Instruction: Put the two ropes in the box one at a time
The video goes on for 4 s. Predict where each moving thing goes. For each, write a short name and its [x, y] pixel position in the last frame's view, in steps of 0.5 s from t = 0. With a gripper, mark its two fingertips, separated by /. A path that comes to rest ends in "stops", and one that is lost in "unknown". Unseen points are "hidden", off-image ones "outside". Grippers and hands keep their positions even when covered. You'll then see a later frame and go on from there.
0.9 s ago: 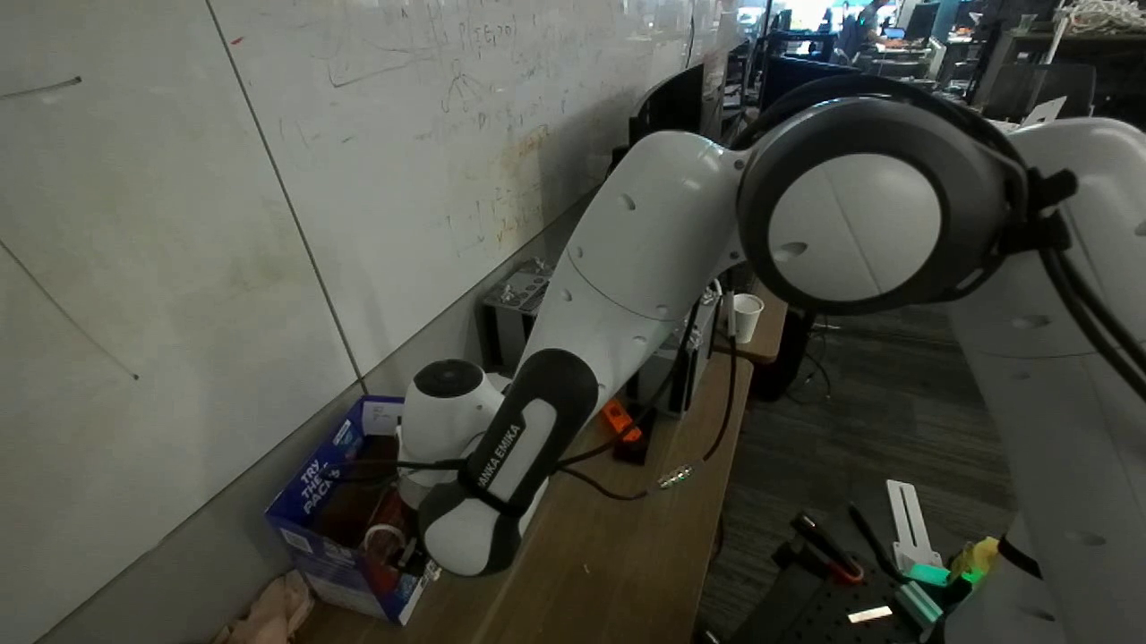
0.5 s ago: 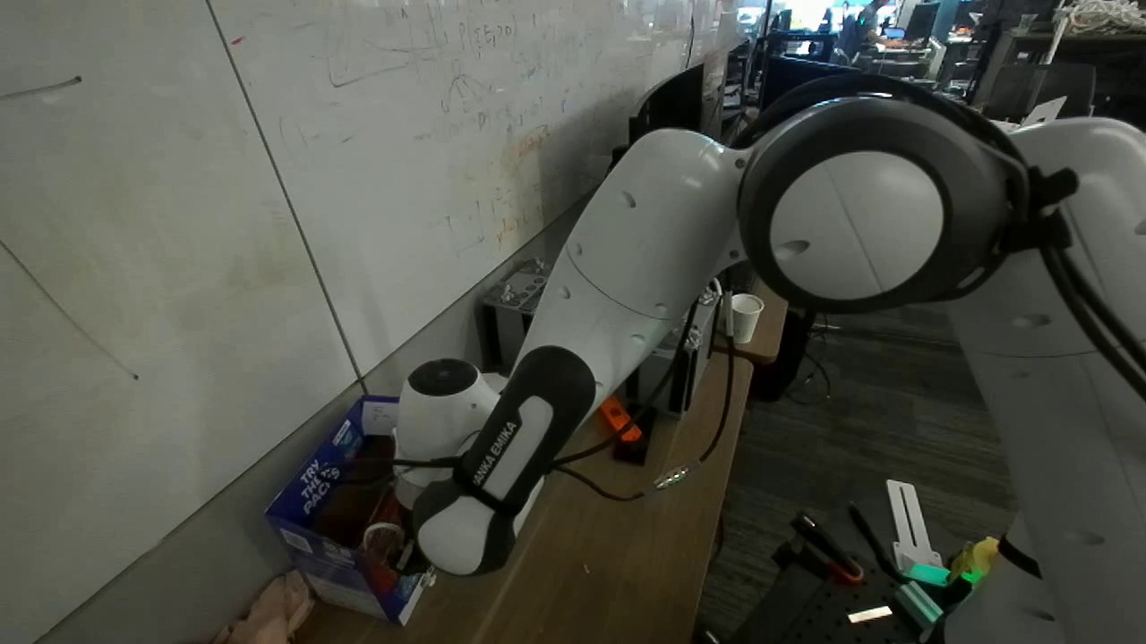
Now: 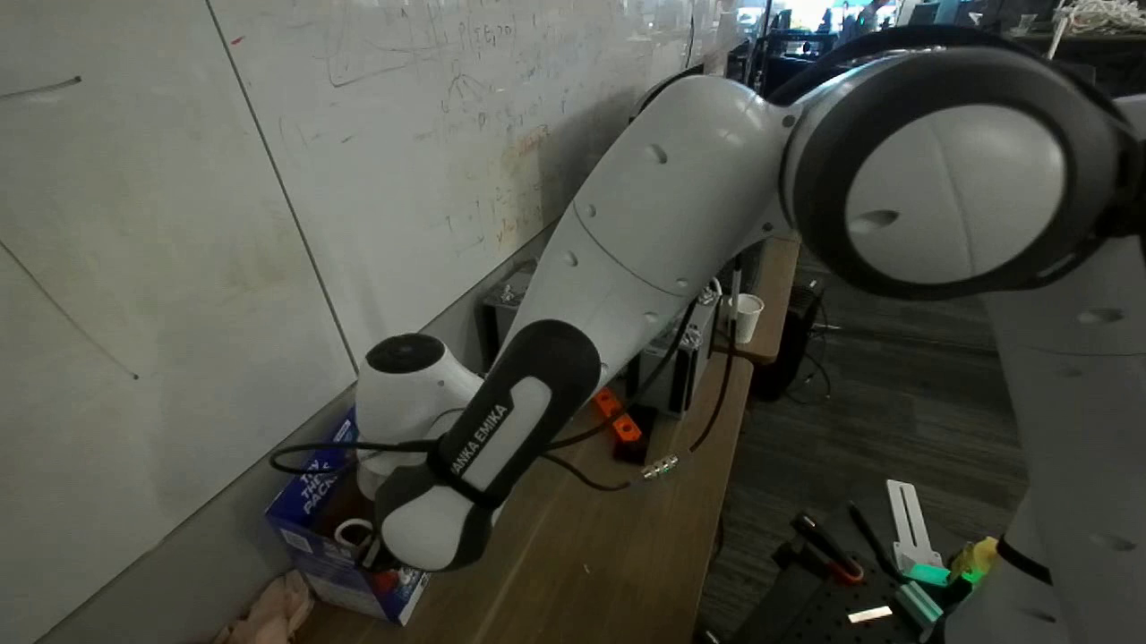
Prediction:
white rope: [360, 537] [357, 541] [355, 517] [359, 517] [371, 519] stops
gripper: [398, 560]/[396, 563] [360, 536]/[357, 539] [351, 442]/[349, 445] [370, 439]/[367, 441] [390, 456]/[374, 472] [466, 408]/[427, 453] [531, 366]/[484, 415] [626, 360]/[584, 401] [744, 306]/[703, 349]

